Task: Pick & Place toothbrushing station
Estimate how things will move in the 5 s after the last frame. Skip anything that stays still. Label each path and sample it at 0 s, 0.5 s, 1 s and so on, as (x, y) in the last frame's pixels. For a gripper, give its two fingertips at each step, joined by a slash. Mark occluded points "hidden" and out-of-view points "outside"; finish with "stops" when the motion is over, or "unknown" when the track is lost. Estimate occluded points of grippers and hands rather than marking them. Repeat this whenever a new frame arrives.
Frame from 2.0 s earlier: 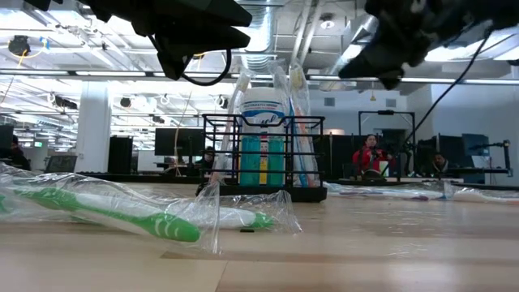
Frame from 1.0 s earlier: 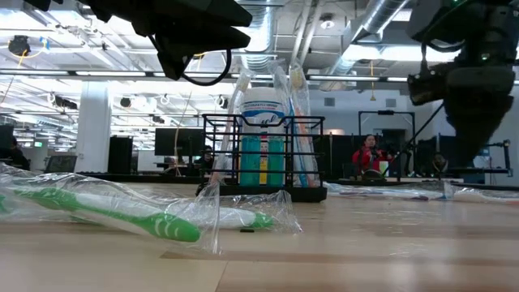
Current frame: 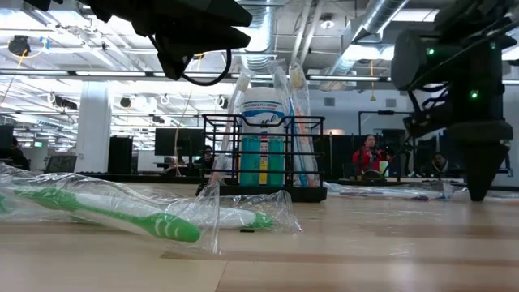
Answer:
wrapped orange toothbrush: (496, 195) (496, 195) (493, 188) (461, 148) (394, 105) (366, 63) (339, 21) (332, 5) (330, 3) (330, 3) (321, 7)
robot's left gripper: (249, 40)/(250, 23) (249, 40)/(250, 23) (249, 40)/(250, 23) (249, 39)/(251, 22) (251, 36)/(253, 19) (251, 36)/(253, 18) (267, 18)/(271, 2) outside outside outside outside
robot's right gripper: (472, 201)/(472, 196) (472, 204)/(472, 201) (450, 186)/(450, 186) (397, 122)/(397, 122) (346, 53)/(346, 54) outside outside outside outside outside outside

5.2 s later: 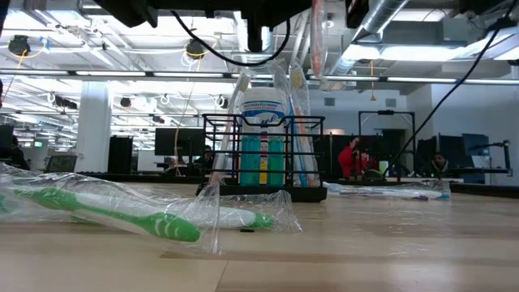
wrapped orange toothbrush: (318, 8) (318, 7) (315, 10) (288, 18) (247, 30) (224, 53) (226, 88) (226, 107) (228, 116) stops
robot's left gripper: outside outside (322, 3)/(323, 1) (296, 0)/outside (229, 24)/(229, 22) (236, 50)/(237, 49) (237, 65)/(238, 64) (241, 95)/(242, 94) (241, 100)/(244, 98) (240, 91)/(246, 87) (214, 37)/(212, 25)

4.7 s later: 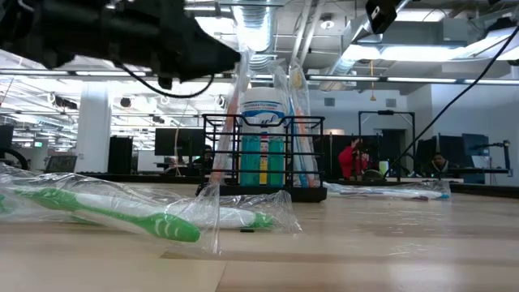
wrapped green toothbrush: (85, 208) (85, 208) (85, 208) (85, 208) (86, 207) (85, 206) (87, 204) (99, 200) (127, 111) (187, 45) (241, 10)
wrapped white and green toothbrush: (150, 214) (150, 214) (150, 214) (150, 214) (148, 214) (144, 215) (139, 215) (134, 210) stops
robot's left gripper: (233, 64)/(238, 57) (187, 34)/(176, 19) (84, 119)/(56, 103) (52, 149)/(19, 136) (44, 177)/(14, 171) (19, 182)/outside outside outside (24, 109)/(21, 106) (117, 22)/(117, 18) (190, 14)/(190, 11)

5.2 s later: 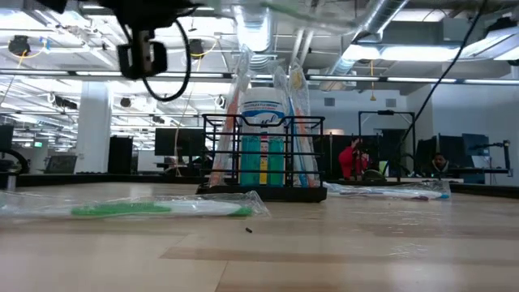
wrapped green toothbrush: (261, 5) (284, 0) hidden hidden hidden hidden hidden hidden hidden hidden (350, 5)

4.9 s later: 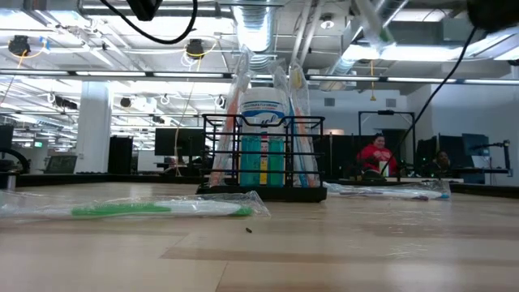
wrapped green toothbrush: (358, 0) (320, 24) (297, 38) (297, 35) (297, 33) (287, 44) (279, 56) (280, 67) (280, 77) (289, 77) (299, 74)
robot's right gripper: outside outside (268, 6)/(268, 8) (275, 10)/(274, 11) outside (262, 24)/(262, 25) (251, 37)/(251, 38) (250, 40)/(249, 43) (254, 46)/(253, 50) (256, 40)/(254, 44) (278, 42)/(276, 46)

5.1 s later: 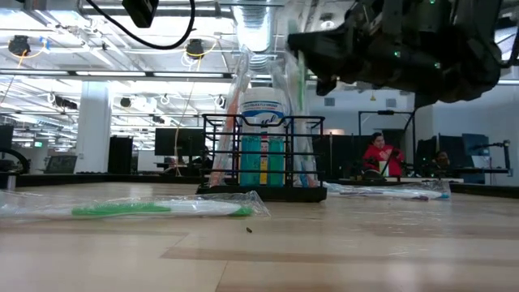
wrapped green toothbrush: (301, 73) (302, 90) (301, 108) (300, 116) stops
robot's right gripper: (285, 42)/(283, 46) (292, 58)/(288, 68) (307, 57)/(301, 68) (352, 94)/(348, 102) (367, 141)/(366, 145) (375, 159)/(376, 161) (365, 151)/(366, 154) (374, 180)/(375, 181) (357, 187)/(358, 188) (348, 179)/(348, 180) (350, 193)/(351, 193)

